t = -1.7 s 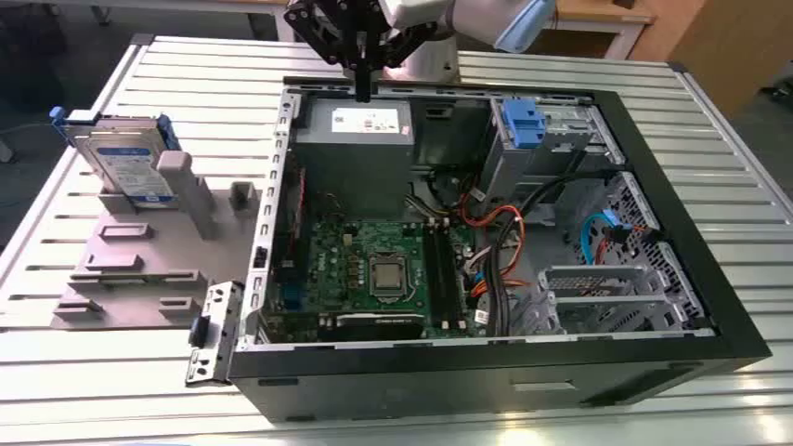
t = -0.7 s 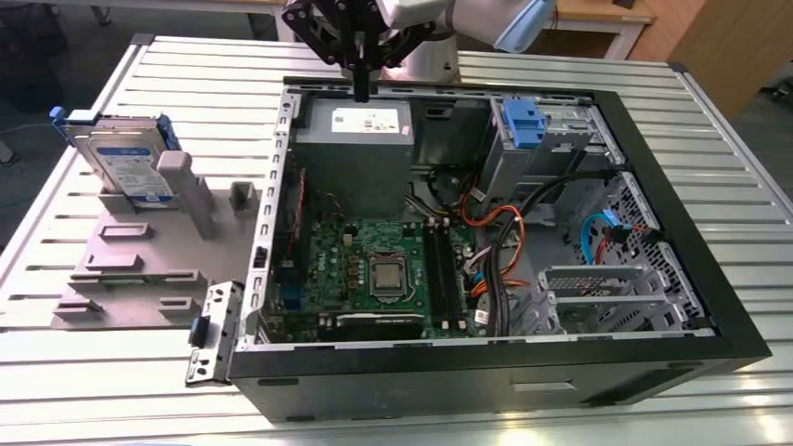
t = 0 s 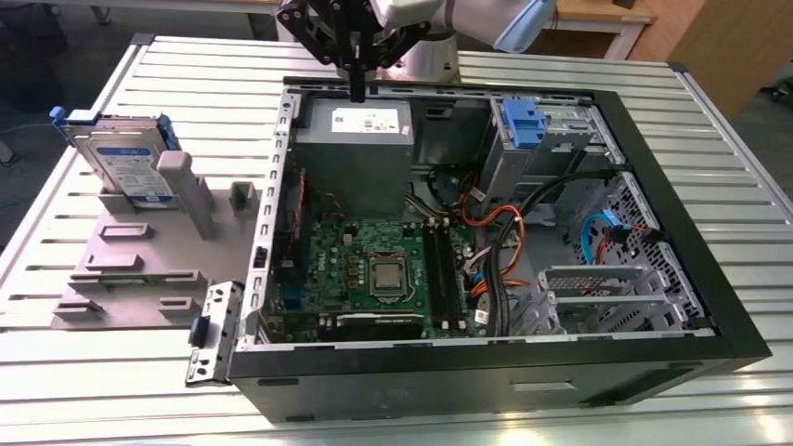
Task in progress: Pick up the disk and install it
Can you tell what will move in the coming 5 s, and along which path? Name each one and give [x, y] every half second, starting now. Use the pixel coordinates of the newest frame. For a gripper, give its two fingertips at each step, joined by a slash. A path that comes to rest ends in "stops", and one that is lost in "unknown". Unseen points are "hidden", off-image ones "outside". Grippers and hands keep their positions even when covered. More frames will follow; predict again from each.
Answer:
gripper: [360, 109]/[359, 109] [356, 109]/[356, 109] [354, 109]/[354, 109] [353, 109]/[352, 109] [352, 109]/[352, 109] [352, 109]/[351, 109] [348, 109]/[348, 109] [342, 109]/[341, 109] [332, 109]/[332, 109] [322, 109]/[321, 109] [314, 109]/[313, 109]

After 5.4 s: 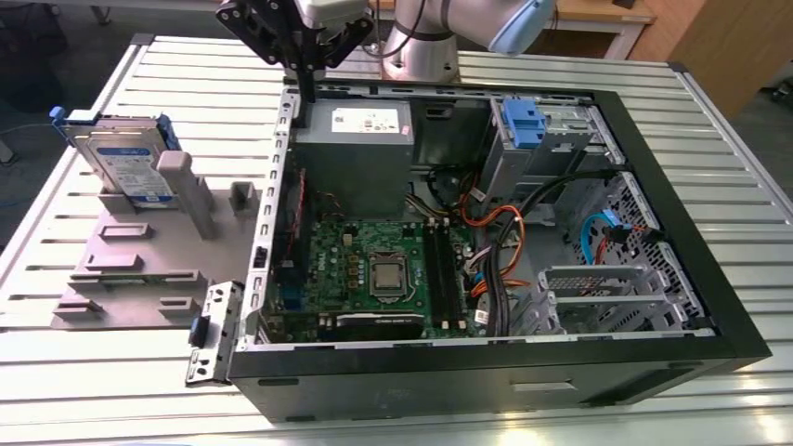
gripper: [313, 109]/[312, 109] [312, 109]/[312, 109] [312, 109]/[311, 109] [307, 109]/[306, 109] [298, 109]/[297, 109] [288, 110]/[287, 109] [279, 110]/[278, 110] [273, 110]/[272, 110] stops

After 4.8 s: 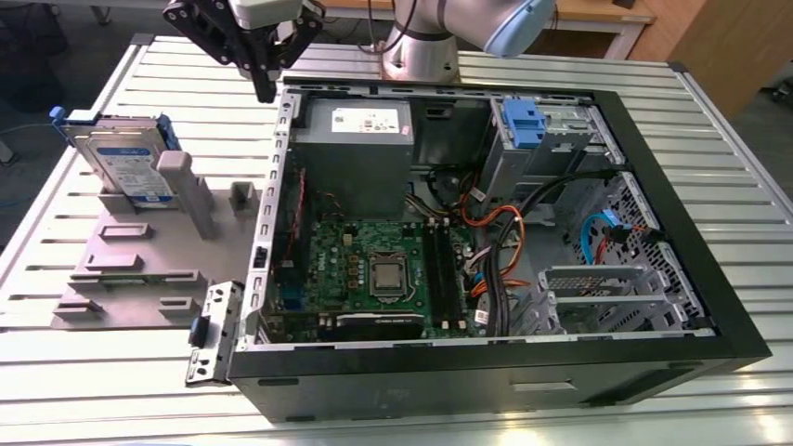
gripper: [271, 110]/[271, 110] [268, 110]/[267, 110] [259, 110]/[259, 110] [251, 110]/[250, 110] [241, 110]/[241, 110] [231, 110]/[230, 110] [220, 110]/[219, 110] [209, 110]/[208, 110] [198, 111]/[197, 111] [187, 111]/[186, 111] [176, 111]/[175, 111]

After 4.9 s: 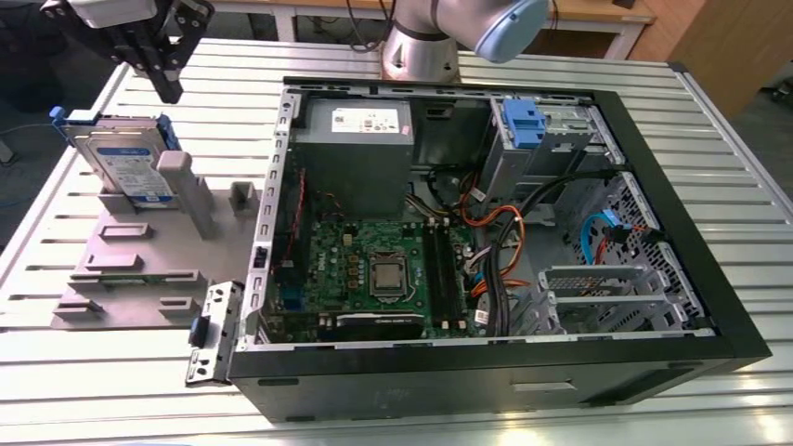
gripper: [178, 111]/[177, 111] [169, 111]/[168, 111] [166, 111]/[165, 111] [166, 111]/[165, 111] [165, 111]/[164, 111] [160, 111]/[159, 111] [152, 111]/[151, 111] [145, 111]/[144, 111] [138, 111]/[137, 111] [130, 112]/[129, 112] [120, 115]/[119, 115]

